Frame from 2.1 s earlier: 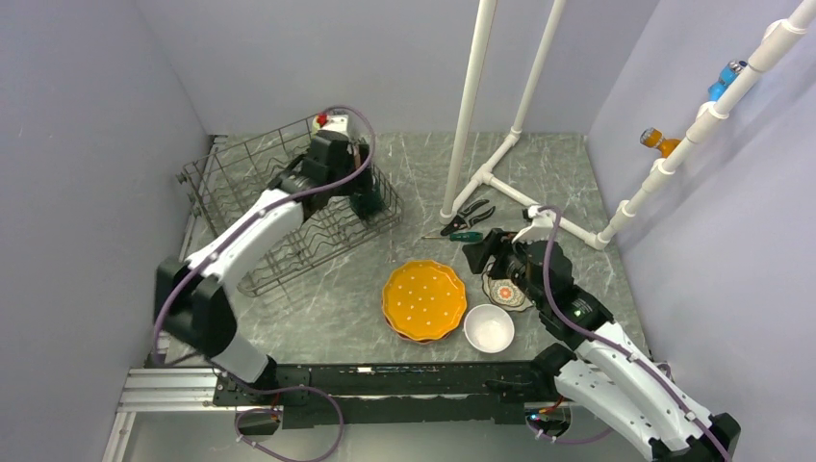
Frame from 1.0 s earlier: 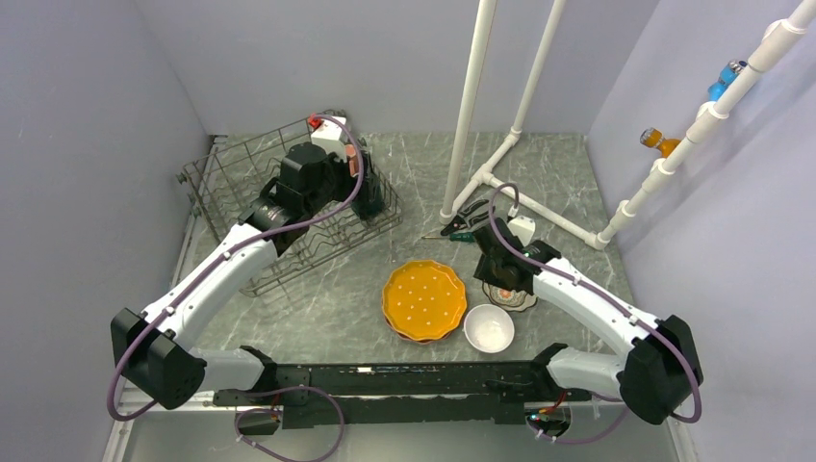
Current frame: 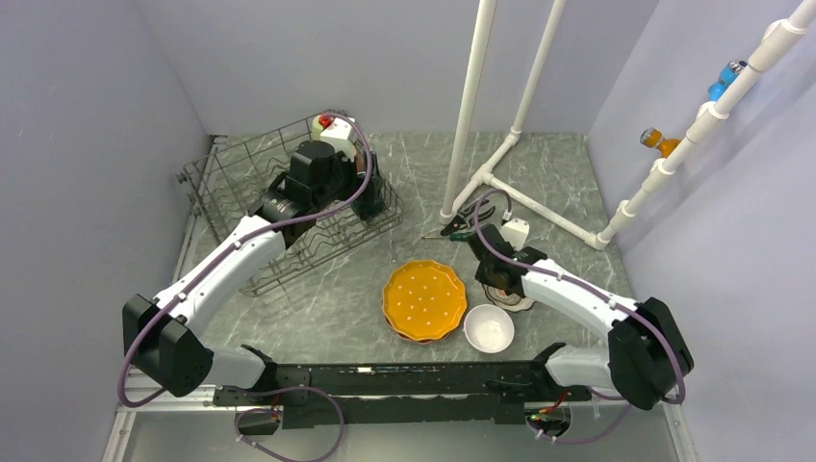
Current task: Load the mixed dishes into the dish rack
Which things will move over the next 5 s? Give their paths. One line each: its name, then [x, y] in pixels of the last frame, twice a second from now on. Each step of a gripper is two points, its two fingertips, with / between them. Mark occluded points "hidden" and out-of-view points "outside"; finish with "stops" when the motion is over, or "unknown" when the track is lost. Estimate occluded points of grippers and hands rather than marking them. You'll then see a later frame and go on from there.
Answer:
small patterned cream bowl: [506, 292] [505, 282] [500, 254] [466, 228] [453, 217] [448, 219] [443, 218] [423, 209] hidden [249, 156] [237, 168]
robot's left gripper: [348, 174]/[383, 181] [356, 180]/[389, 187] [399, 182]/[423, 196] [436, 214]/[455, 235] [437, 220]/[456, 237] [435, 217]/[450, 231] [432, 218]/[445, 229] [415, 212]/[431, 222] [363, 194]/[383, 199] [276, 162]/[297, 162] [237, 171]/[256, 173]
robot's right gripper: [489, 274]/[490, 274] [497, 262]/[498, 262] [500, 234]/[500, 235] [465, 207]/[465, 207] [453, 200]/[453, 201] [449, 205]/[449, 206] [447, 205]/[447, 205] [442, 196]/[445, 202] [444, 201]/[451, 209] [460, 204]/[470, 211] [465, 206]/[475, 213]

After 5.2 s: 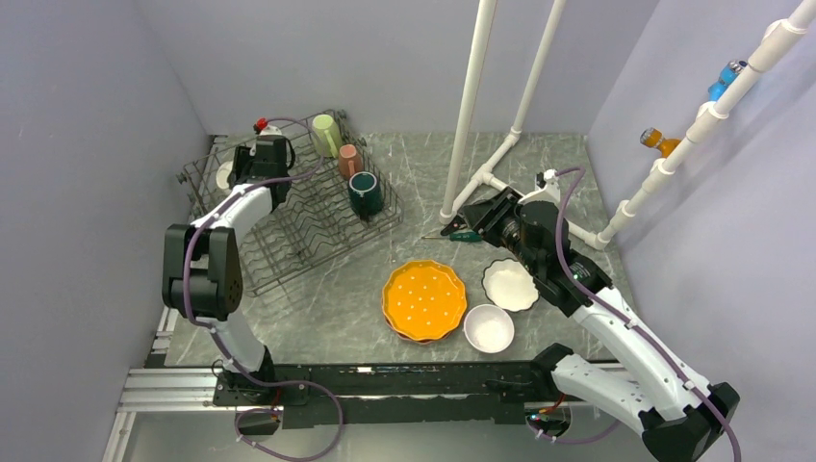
small patterned cream bowl: [229, 176] [219, 184] [214, 191] [221, 197] [228, 202] stops
white scalloped bowl with dark rim: [510, 286] [510, 286] [510, 286] [510, 286] [510, 286] [510, 286] [511, 286] [513, 285] [513, 278] [501, 260] [471, 254]
robot's left gripper: [229, 180]/[248, 182] [221, 186]/[238, 188] [213, 191]/[230, 193] [209, 193]/[242, 195] [243, 156]/[281, 150] [345, 163]/[375, 166] [374, 171]/[401, 182] [374, 172]/[400, 183] [373, 174]/[399, 185] [394, 181]/[417, 193] [451, 232]/[470, 259]
robot's right gripper: [465, 207]/[475, 214] [467, 211]/[478, 218] [466, 212]/[477, 218] [469, 214]/[479, 220] [474, 237]/[489, 243] [478, 261]/[495, 267] [478, 280]/[489, 284] [486, 274]/[489, 275] [494, 256]/[497, 258] [502, 232]/[504, 234] [476, 228]/[477, 230]

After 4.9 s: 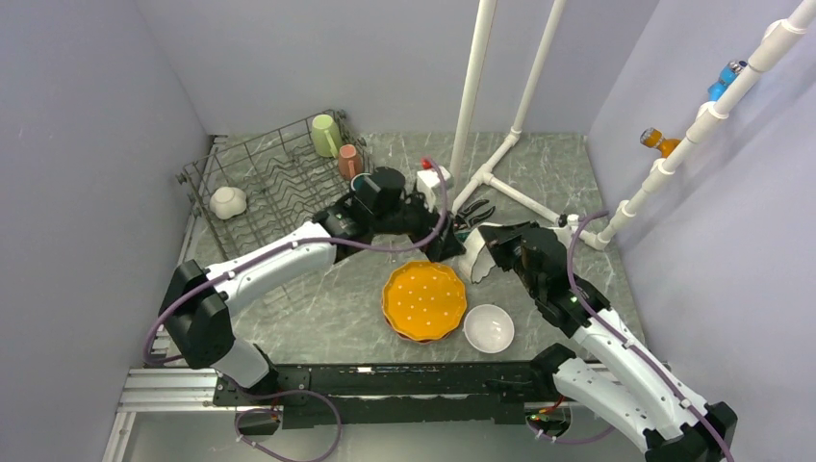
white scalloped bowl with dark rim: [478, 254] [460, 253] [455, 251] [452, 251] [451, 251] [446, 248] [417, 236] hidden hidden [289, 181] [264, 195]
robot's left gripper: [445, 225]/[465, 249] [445, 233]/[466, 259] [445, 237]/[466, 262] [445, 237]/[463, 259] [445, 241]/[460, 259] [442, 239]/[455, 254] [413, 223]/[427, 239] [392, 209]/[408, 224] [335, 176]/[355, 185] [296, 183]/[315, 188] [264, 194]/[282, 198]
robot's right gripper: [483, 227]/[483, 229] [463, 226]/[463, 228] [464, 222]/[464, 224] [460, 225]/[460, 227] [459, 225]/[459, 227] [460, 223]/[460, 225] [459, 198]/[463, 218] [468, 201]/[474, 220] [473, 203]/[481, 222] [470, 205]/[479, 224] [479, 202]/[488, 220]

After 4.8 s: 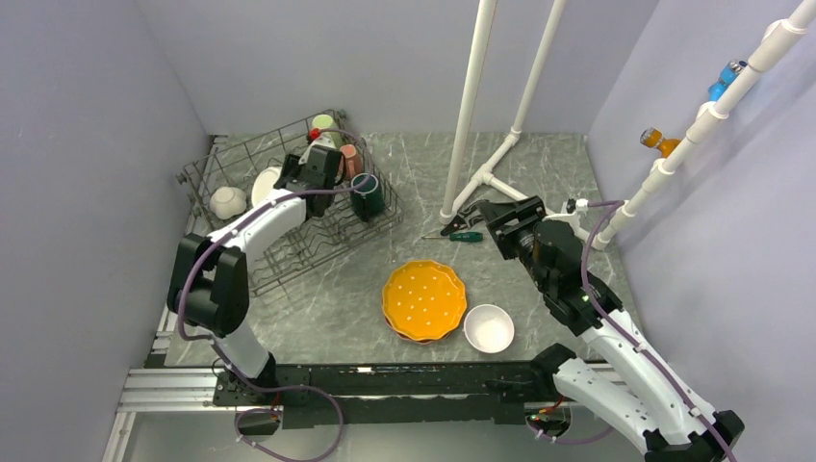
white scalloped bowl with dark rim: [270, 189] [251, 208] [241, 214] [236, 220] [239, 226] stops
robot's left gripper: [277, 187]/[295, 192] [257, 208]/[274, 212] [249, 208]/[266, 212] [245, 216]/[261, 220] [237, 214]/[266, 221] [240, 204]/[272, 210] [281, 177]/[320, 183] [350, 158]/[385, 179] [360, 188]/[391, 215] stops
robot's right gripper: [481, 204]/[489, 222] [474, 202]/[484, 220] [472, 201]/[482, 219] [474, 199]/[484, 218] [475, 199]/[484, 217] [476, 204]/[487, 222] [466, 223]/[494, 238] [468, 276]/[494, 284] [468, 299]/[492, 316] [477, 293]/[491, 312] [480, 304]/[484, 311]

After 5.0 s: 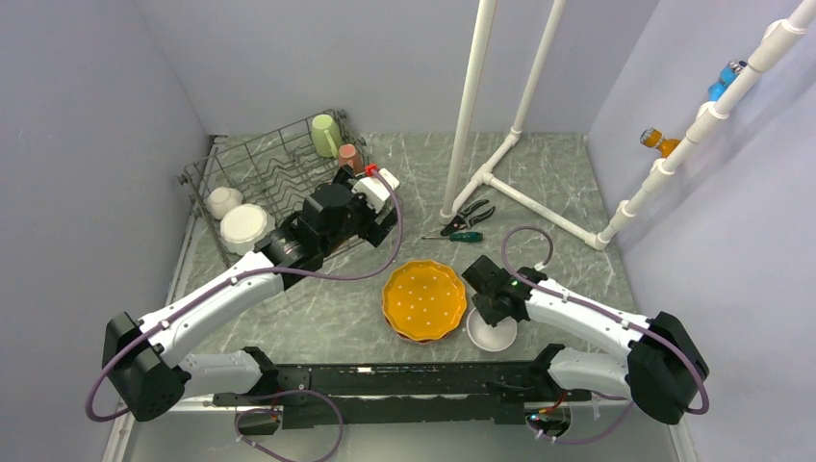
plain white round bowl: [491, 327] [487, 301] [473, 268] [452, 243] [440, 235] [437, 232] [418, 219] hidden hidden hidden [268, 259]
robot's left gripper: [360, 187]/[390, 215] [367, 191]/[396, 220] [411, 221]/[428, 254] [416, 222]/[434, 253] [419, 224]/[437, 253] [423, 227]/[436, 247] [411, 219]/[426, 237] [370, 197]/[392, 211] [298, 202]/[323, 201] [269, 230]/[293, 227] [260, 250]/[284, 249]
robot's right gripper: [480, 304]/[484, 311] [487, 289]/[488, 290] [477, 245]/[477, 247] [451, 226]/[451, 227] [435, 223]/[435, 224] [435, 221]/[435, 222] [436, 216]/[436, 229] [443, 216]/[450, 237] [459, 226]/[467, 247] [473, 226]/[482, 245] [482, 233]/[494, 250]

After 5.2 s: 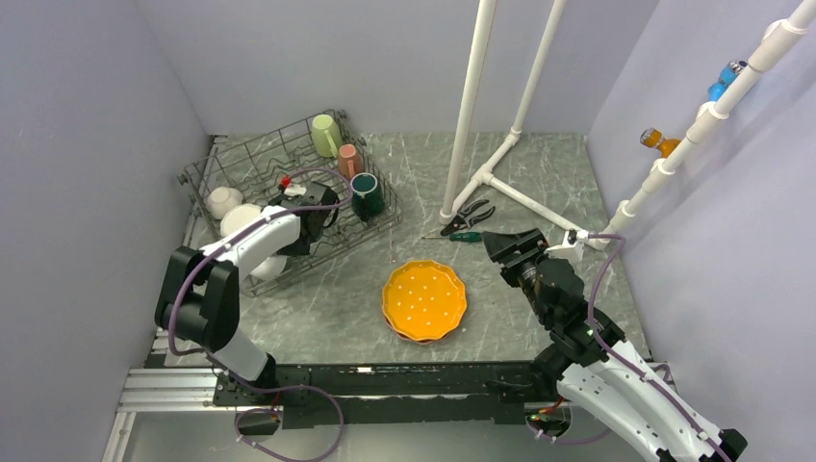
plain white round bowl: [267, 262] [264, 267] [266, 267] [264, 267] [261, 267] [260, 266] [260, 266] [260, 265] [258, 262] [264, 255] [275, 245]
robot's left gripper: [261, 252]/[284, 252] [257, 257]/[285, 259] [255, 252]/[292, 253] [255, 259]/[292, 259] [260, 257]/[280, 259] [273, 249]/[275, 249] [253, 251]/[290, 252] [247, 256]/[281, 263] [252, 253]/[275, 260] [262, 243]/[283, 251] [274, 232]/[295, 239]
robot's right gripper: [484, 233]/[496, 249] [483, 235]/[496, 251] [481, 241]/[498, 254] [473, 245]/[493, 256] stops

